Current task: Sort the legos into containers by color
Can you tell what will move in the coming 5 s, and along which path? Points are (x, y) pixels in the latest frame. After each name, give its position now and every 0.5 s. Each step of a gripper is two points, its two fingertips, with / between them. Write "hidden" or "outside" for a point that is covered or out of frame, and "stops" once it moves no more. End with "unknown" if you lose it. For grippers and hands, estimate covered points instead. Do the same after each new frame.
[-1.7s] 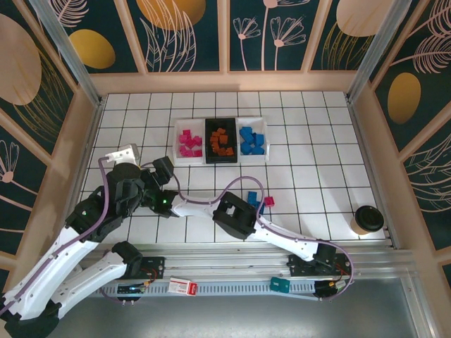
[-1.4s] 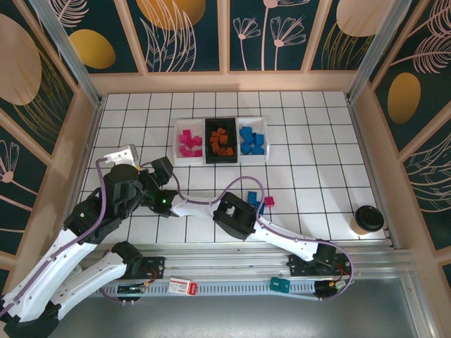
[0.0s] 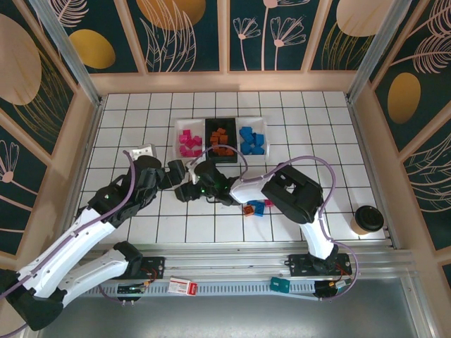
orange lego brick: (248, 210) (248, 210) (248, 210) (248, 210) (248, 210) hidden hidden hidden hidden hidden (228, 136)
robot's left gripper: (152, 171)/(178, 164) (152, 171)/(178, 164) (160, 176)/(185, 170) (173, 182)/(197, 178) (206, 193)/(229, 198) (237, 207)/(253, 218) (240, 206)/(251, 214) (243, 205)/(250, 211) (232, 171)/(238, 173) (220, 134)/(228, 134) (209, 134)/(232, 131)
robot's right gripper: (177, 191)/(189, 184) (174, 195)/(181, 190) (206, 181)/(212, 178) (216, 134)/(227, 132) (232, 138)/(247, 137) (254, 148)/(269, 150) (257, 149)/(272, 151) (257, 150)/(273, 152) (260, 155)/(276, 158) (266, 173)/(282, 176) (246, 194)/(262, 192)

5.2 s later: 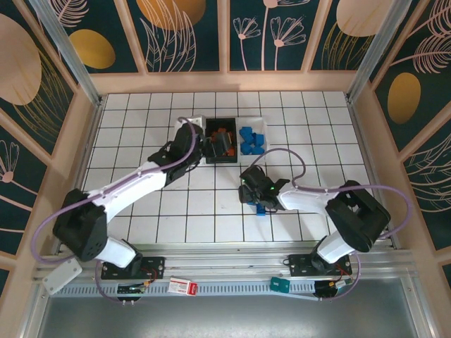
blue lego brick: (252, 198) hidden hidden hidden (259, 129) (259, 129) (259, 129) hidden hidden hidden hidden
blue lego brick: (261, 208) (262, 208) (262, 208) (262, 208) (262, 208) hidden hidden hidden (245, 127) hidden (244, 130)
robot's left gripper: (202, 141)/(225, 137) (189, 167)/(211, 164) (187, 179)/(209, 176) (185, 181)/(206, 178) (184, 185)/(205, 182) (183, 190)/(204, 186) (183, 190)/(204, 186) (183, 192)/(204, 187) (184, 192)/(205, 188) (182, 192)/(203, 188) (174, 183)/(196, 178)
robot's right gripper: (244, 193)/(259, 191) (241, 192)/(246, 191) (247, 125)/(253, 125) (244, 139)/(260, 138) (254, 201)/(270, 200) (256, 213)/(272, 213) (260, 212)/(268, 211) (246, 191)/(252, 190) (245, 133)/(252, 134) (239, 125)/(252, 126) (256, 158)/(271, 160)

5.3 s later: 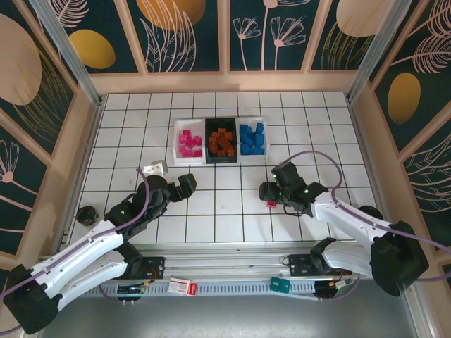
pink lego brick: (271, 202) hidden hidden (190, 141) stops
robot's left gripper: (169, 182)/(191, 177) (169, 183)/(191, 178) (161, 183)/(184, 177) (152, 182)/(175, 174) (154, 181)/(178, 174) (157, 157)/(183, 152) (110, 143)/(135, 132) (116, 158)/(140, 151) stops
robot's right gripper: (264, 191)/(279, 193) (268, 204)/(275, 204) (227, 164)/(234, 163) (184, 132)/(190, 131) (189, 134)/(204, 132) (227, 134)/(248, 133) (273, 139)/(297, 144) (288, 140)/(312, 147) (302, 147)/(327, 152) (307, 154)/(331, 159) (310, 151)/(334, 157)

